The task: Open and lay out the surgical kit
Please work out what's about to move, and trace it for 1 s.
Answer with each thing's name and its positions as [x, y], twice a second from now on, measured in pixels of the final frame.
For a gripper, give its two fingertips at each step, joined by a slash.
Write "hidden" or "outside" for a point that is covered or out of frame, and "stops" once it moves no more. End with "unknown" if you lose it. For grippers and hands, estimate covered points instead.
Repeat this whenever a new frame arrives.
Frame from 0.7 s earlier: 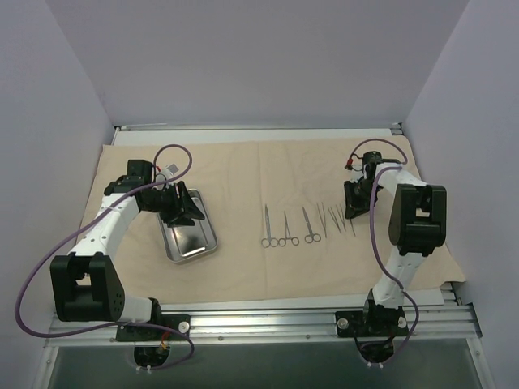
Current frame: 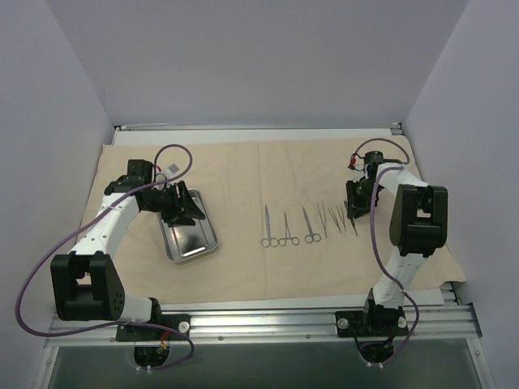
robot's left gripper: [196, 223]/[205, 216] [196, 223]/[207, 215] [208, 233]/[223, 221]
robot's right gripper: [350, 217]/[354, 217] [362, 187]/[374, 189] [315, 215]/[341, 222]

